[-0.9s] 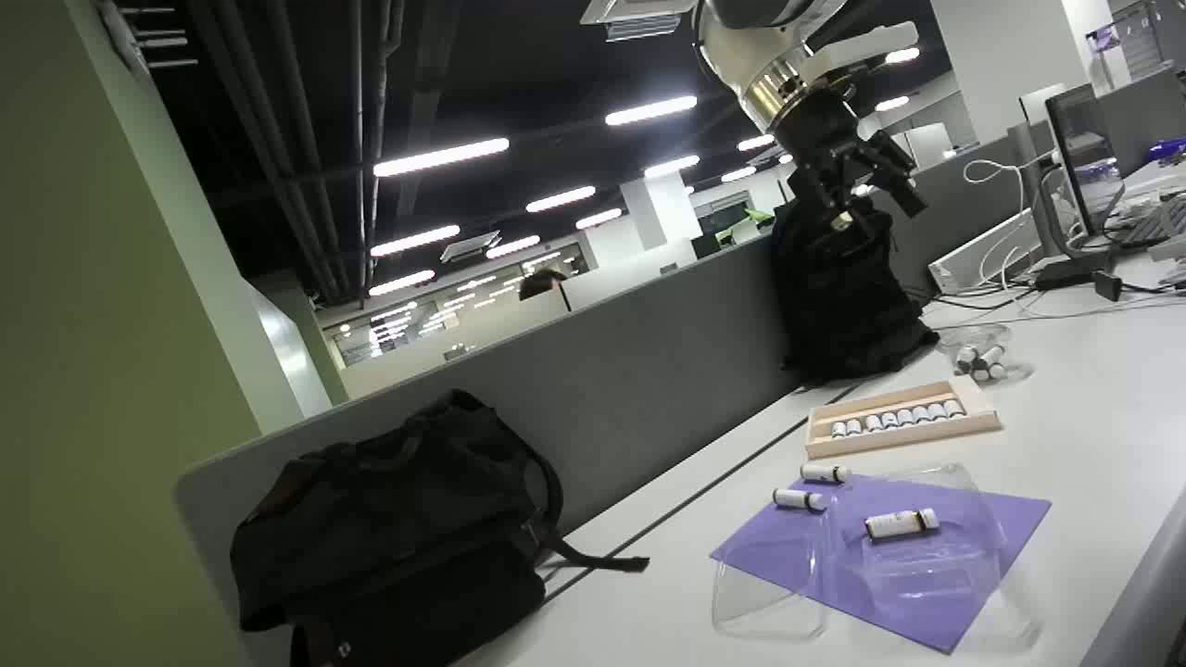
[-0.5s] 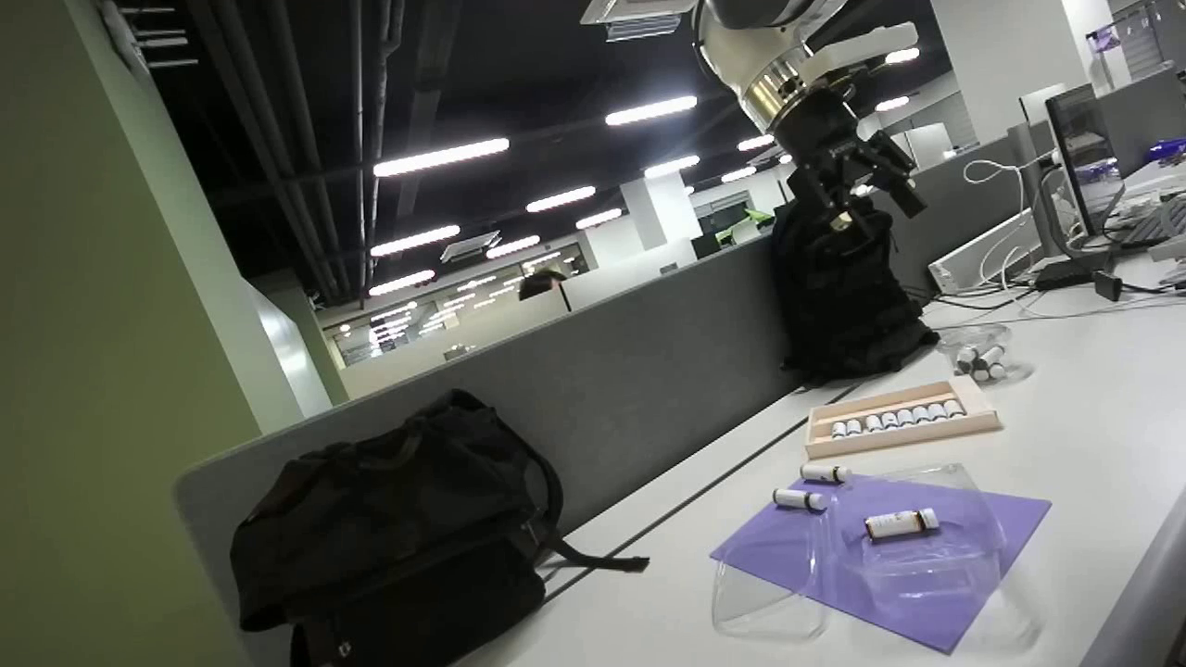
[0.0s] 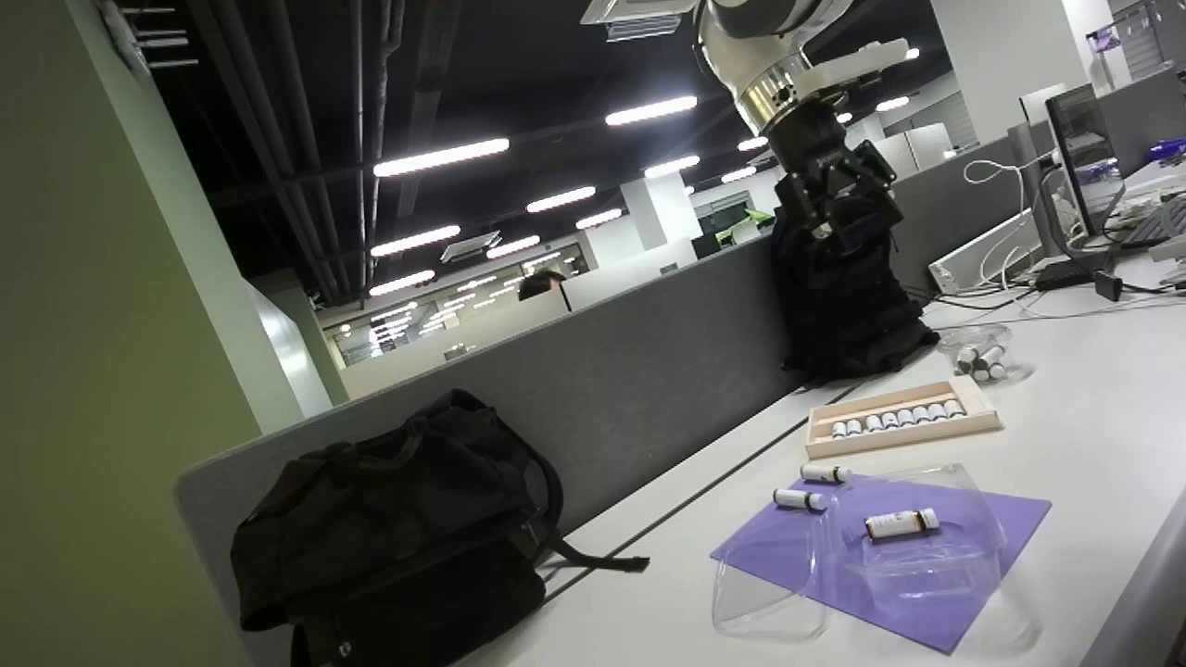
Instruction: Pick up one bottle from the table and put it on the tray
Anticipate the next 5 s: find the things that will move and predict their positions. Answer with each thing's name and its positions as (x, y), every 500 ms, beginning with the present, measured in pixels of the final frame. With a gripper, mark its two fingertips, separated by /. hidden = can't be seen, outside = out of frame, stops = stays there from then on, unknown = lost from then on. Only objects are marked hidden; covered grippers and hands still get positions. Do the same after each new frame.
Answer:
gripper: (890, 225)/(844, 250) (832, 264)/(793, 288) (789, 311)/(753, 333) (773, 324)/(738, 346) (778, 328)/(746, 349) (782, 342)/(752, 364) (779, 337)/(748, 358) (771, 372)/(741, 392) (776, 426)/(747, 447) (793, 465)/(767, 489) (801, 494)/(786, 509)

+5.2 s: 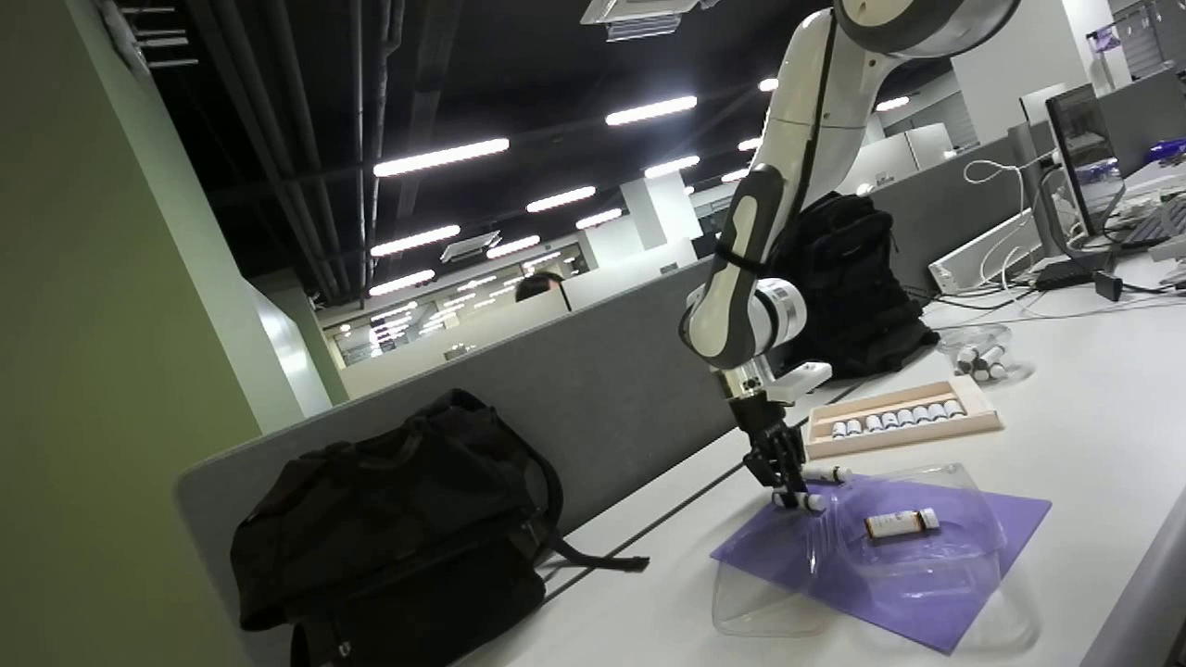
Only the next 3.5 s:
small white bottle: (799, 500) (812, 455) (813, 393) (823, 393) (813, 399) (807, 404) (812, 416) (816, 428)
gripper: (802, 496)/(792, 506) (813, 454)/(804, 459) (818, 394)/(807, 399) (830, 393)/(819, 398) (821, 404)/(808, 406) (813, 404)/(799, 403) (824, 420)/(810, 419) (828, 431)/(814, 429)

